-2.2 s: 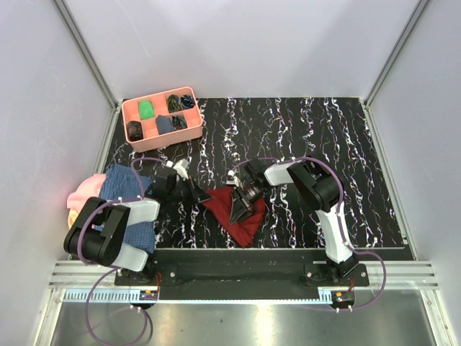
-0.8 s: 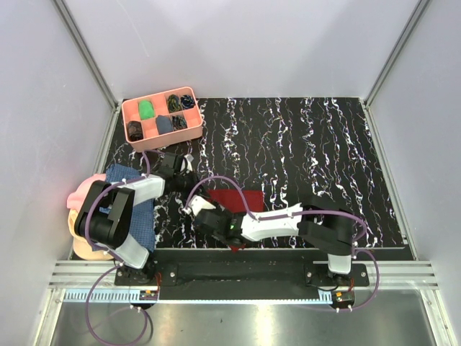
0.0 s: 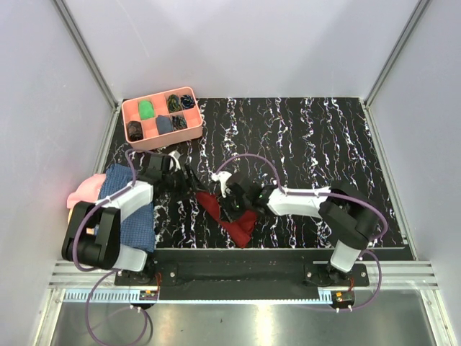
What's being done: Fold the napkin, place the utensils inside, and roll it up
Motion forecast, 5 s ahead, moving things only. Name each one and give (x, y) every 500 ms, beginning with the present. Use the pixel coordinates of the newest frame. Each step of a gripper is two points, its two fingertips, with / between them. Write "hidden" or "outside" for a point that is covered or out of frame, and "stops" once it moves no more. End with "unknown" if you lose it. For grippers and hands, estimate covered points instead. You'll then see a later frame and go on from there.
robot's left gripper: (192, 196)/(205, 189) (186, 191)/(202, 185) (189, 199)/(204, 194) (199, 200)/(204, 198) (202, 201)/(202, 201) stops
robot's right gripper: (221, 218)/(224, 216) (223, 221)/(224, 220) (220, 222)/(221, 221) (219, 222)/(221, 221) (215, 221)/(224, 217) (215, 211)/(226, 207) (217, 202)/(229, 200) (220, 197)/(233, 196) (228, 193)/(241, 190) (217, 218)/(228, 202) (219, 228)/(227, 211)

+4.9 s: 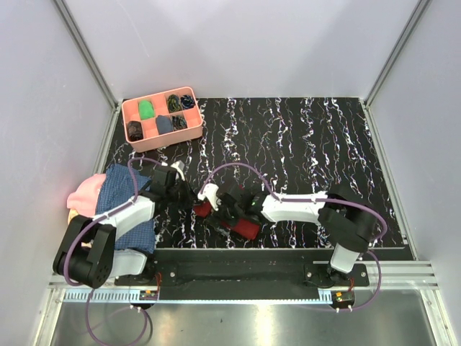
robot's left gripper: (201, 202)/(201, 202) (198, 202)/(203, 201) (188, 196)/(202, 192) (195, 199)/(207, 196) (208, 202)/(209, 202) (208, 202)/(208, 202) (210, 201)/(210, 201) (202, 201)/(212, 196) (195, 193)/(208, 190) (203, 194)/(211, 192) (214, 196)/(214, 196)
robot's right gripper: (217, 229)/(226, 211) (221, 219)/(225, 213) (223, 222)/(226, 220) (224, 221)/(226, 220) (223, 221)/(227, 221) (223, 205)/(234, 196) (224, 230)/(233, 211) (229, 220)/(233, 213) (230, 218)/(233, 215) stops

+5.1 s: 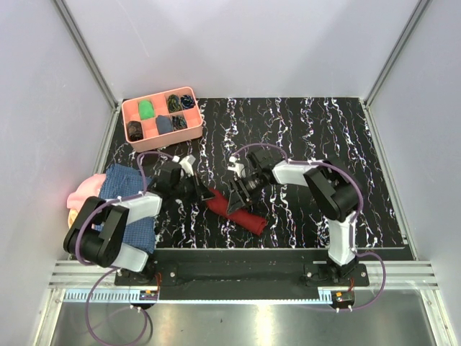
dark red cloth napkin: (235, 212) (235, 209) (235, 209) (234, 207) (233, 207) (234, 207) (234, 208) (234, 208) (235, 208) (237, 206) (249, 196)
robot's left gripper: (214, 195)/(214, 195) (215, 193)/(215, 193) (214, 193)/(214, 193) (205, 188)/(215, 184) (204, 190)/(214, 187) (217, 192)/(217, 192) (218, 192)/(218, 192) (218, 191)/(218, 191) (218, 191)/(218, 191) (215, 185)/(224, 181) (183, 165)/(197, 158)
robot's right gripper: (228, 212)/(234, 211) (219, 214)/(230, 198) (225, 218)/(233, 202) (228, 210)/(232, 204) (228, 210)/(231, 207) (228, 210)/(231, 208) (229, 205)/(241, 197) (227, 207)/(240, 198) (221, 211)/(235, 200) (228, 204)/(235, 200) (246, 187)/(256, 185)

